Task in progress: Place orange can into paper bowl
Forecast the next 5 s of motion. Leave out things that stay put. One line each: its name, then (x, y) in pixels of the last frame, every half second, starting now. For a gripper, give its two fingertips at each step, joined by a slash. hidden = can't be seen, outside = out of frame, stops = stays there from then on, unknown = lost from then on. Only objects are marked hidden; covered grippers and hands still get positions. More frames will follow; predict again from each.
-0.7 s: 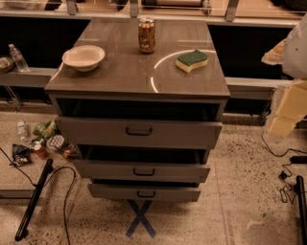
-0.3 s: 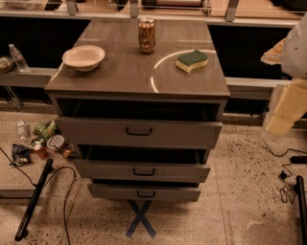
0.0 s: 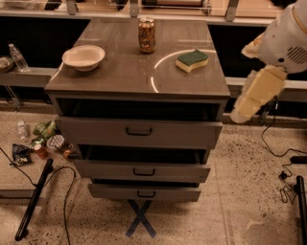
orange can: (147, 35) (147, 35) (147, 35) (147, 35) (147, 35) (147, 35) (147, 35) (145, 33) (138, 27) (130, 23) (119, 20)
robot gripper: (236, 118)/(243, 52) (186, 81)/(205, 45) (159, 60)/(181, 39) (148, 51)/(167, 36) (146, 49)/(161, 38) (141, 40)/(151, 30) (136, 32)/(144, 25) (132, 26)/(138, 21) (127, 20)/(132, 15) (119, 16)/(124, 11) (107, 13)/(113, 8)

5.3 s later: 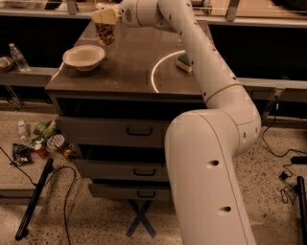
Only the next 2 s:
orange can: (105, 24) (88, 32) (81, 41) (80, 46) (80, 48)
robot gripper: (93, 17)/(99, 11) (76, 24)/(83, 18) (68, 34)/(75, 27) (66, 40)/(75, 32) (63, 42)/(77, 32)

